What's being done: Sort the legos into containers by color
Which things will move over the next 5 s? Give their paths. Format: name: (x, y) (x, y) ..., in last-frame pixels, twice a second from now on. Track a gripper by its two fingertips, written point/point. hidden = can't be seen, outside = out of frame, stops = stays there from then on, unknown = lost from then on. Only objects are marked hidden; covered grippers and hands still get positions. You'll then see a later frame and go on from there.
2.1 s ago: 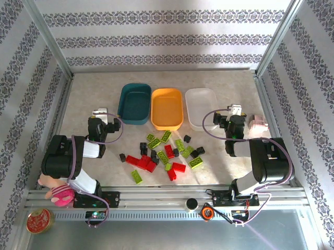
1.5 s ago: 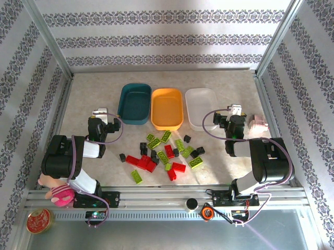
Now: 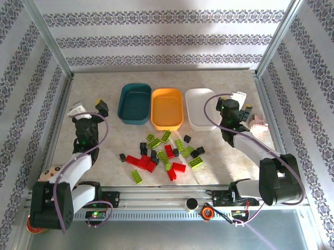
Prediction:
small black brick: (187, 139) hidden hidden (187, 139) (188, 138) (189, 135) hidden hidden hidden (194, 113) (194, 113)
robot's left gripper: (82, 108)/(99, 100) (86, 114)/(94, 104) (116, 125)/(126, 120) (119, 131)/(129, 126) (119, 132)/(129, 127) (115, 137)/(127, 130) (108, 142)/(120, 134) (116, 154)/(125, 150) (117, 156)/(125, 154) (121, 150)/(125, 149) (174, 108)/(177, 108)
robot's right gripper: (227, 100)/(246, 106) (208, 115)/(224, 121) (184, 141)/(199, 141) (183, 137)/(194, 139) (185, 137)/(193, 138) (184, 127)/(190, 128) (197, 107)/(203, 109) (191, 107)/(203, 111) (193, 112)/(204, 115) (196, 116)/(208, 119) (206, 128)/(217, 132)

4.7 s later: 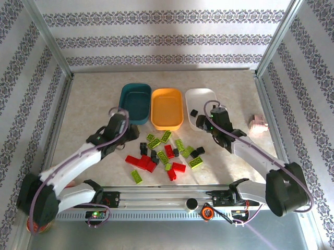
long green brick: (180, 145) (180, 145) (180, 145) hidden hidden hidden hidden hidden (168, 114) stops
robot's left gripper: (134, 131)/(137, 130) (186, 102)/(189, 102) (192, 99)/(201, 97) (155, 112)/(170, 111) (128, 137)/(142, 136) (123, 140)/(138, 139) (122, 141)/(137, 139) (121, 141)/(137, 140) (120, 145)/(136, 143) (123, 145)/(139, 145) (152, 138)/(164, 142)
robot's right gripper: (200, 119)/(212, 122) (207, 132)/(219, 136) (206, 136)/(218, 140) (186, 145)/(198, 145) (177, 141)/(186, 140) (176, 142)/(184, 141) (178, 143)/(185, 141) (175, 130)/(179, 129) (164, 105)/(170, 105) (165, 105)/(176, 105) (185, 123)/(196, 124)

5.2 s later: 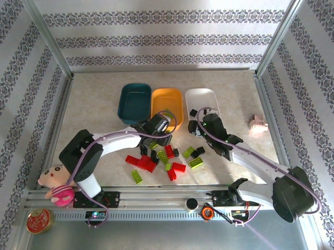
long green brick: (166, 136) (166, 137) hidden hidden (169, 114) (170, 117) stops
robot's left gripper: (158, 133)/(168, 138) (163, 129)/(172, 135) (164, 134)/(169, 137) (170, 119)/(175, 122) (167, 106)/(174, 107) (157, 107)/(171, 107) (138, 128)/(154, 128) (132, 133)/(148, 132) (130, 134)/(146, 133) (127, 135)/(144, 134) (122, 141)/(138, 138)
robot's right gripper: (191, 123)/(203, 125) (198, 122)/(210, 125) (200, 123)/(212, 126) (201, 124)/(213, 127) (197, 132)/(208, 134) (178, 146)/(188, 145) (173, 152)/(181, 150) (175, 151)/(181, 149) (175, 150)/(179, 149) (188, 124)/(192, 124) (200, 109)/(204, 110)

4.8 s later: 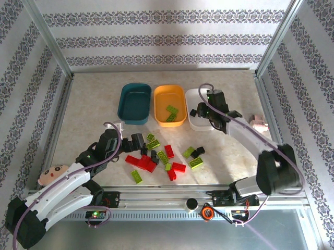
long red brick: (169, 152) (169, 152) (169, 152) (170, 152) (171, 152) hidden hidden (138, 113) stops
robot's left gripper: (124, 138)/(141, 136) (120, 144)/(136, 141) (118, 143)/(135, 140) (117, 144)/(133, 141) (116, 145)/(133, 141) (115, 145)/(131, 141) (113, 146)/(129, 142) (114, 149)/(131, 145) (121, 158)/(135, 155) (123, 162)/(134, 161) (123, 154)/(132, 152)
robot's right gripper: (200, 108)/(204, 108) (196, 106)/(207, 108) (170, 131)/(182, 129) (163, 149)/(172, 146) (167, 148)/(176, 146) (166, 142)/(171, 141) (138, 103)/(143, 102) (132, 99)/(142, 98) (145, 109)/(156, 107) (161, 119)/(171, 118) (170, 117)/(181, 117)

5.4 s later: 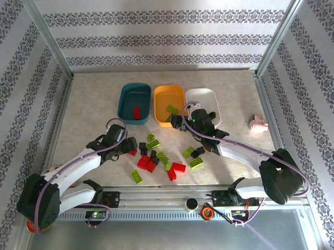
long red brick: (131, 151) (131, 151) (132, 151) (131, 149) (129, 148) hidden (137, 111) stops
robot's left gripper: (121, 147)/(134, 144) (124, 153)/(136, 146) (126, 151)/(136, 141) (129, 150)/(135, 146) (126, 133)/(131, 130) (132, 107)/(138, 105) (131, 111)/(144, 108) (135, 157)/(148, 158) (134, 165)/(147, 166) (135, 163)/(146, 164) (137, 162)/(145, 163)
robot's right gripper: (173, 117)/(184, 117) (177, 115)/(188, 116) (183, 114)/(193, 115) (184, 113)/(195, 114) (186, 111)/(197, 113) (188, 116)/(198, 117) (188, 124)/(199, 125) (189, 127)/(199, 128) stops

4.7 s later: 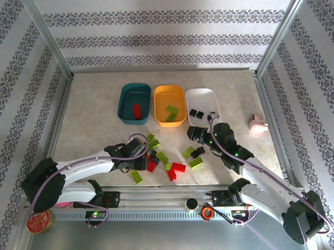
small red brick: hidden hidden hidden (118, 149) (116, 152) hidden hidden hidden hidden (144, 99) (144, 99)
robot's left gripper: (136, 163)/(145, 164) (135, 155)/(143, 155) (131, 115)/(136, 113) (127, 114)/(139, 110) (111, 146)/(125, 141) (113, 154)/(120, 151) (120, 137)/(125, 134) (136, 103)/(141, 101) (136, 99)/(147, 95) (128, 125)/(142, 121) (119, 135)/(134, 130)
robot's right gripper: (189, 128)/(199, 128) (189, 128)/(200, 129) (189, 128)/(200, 129) (189, 128)/(200, 129) (189, 130)/(200, 131) (190, 131)/(200, 132) (190, 131)/(201, 132) (190, 132)/(201, 133) (190, 133)/(201, 134) (174, 138)/(184, 136) (159, 160)/(168, 153)

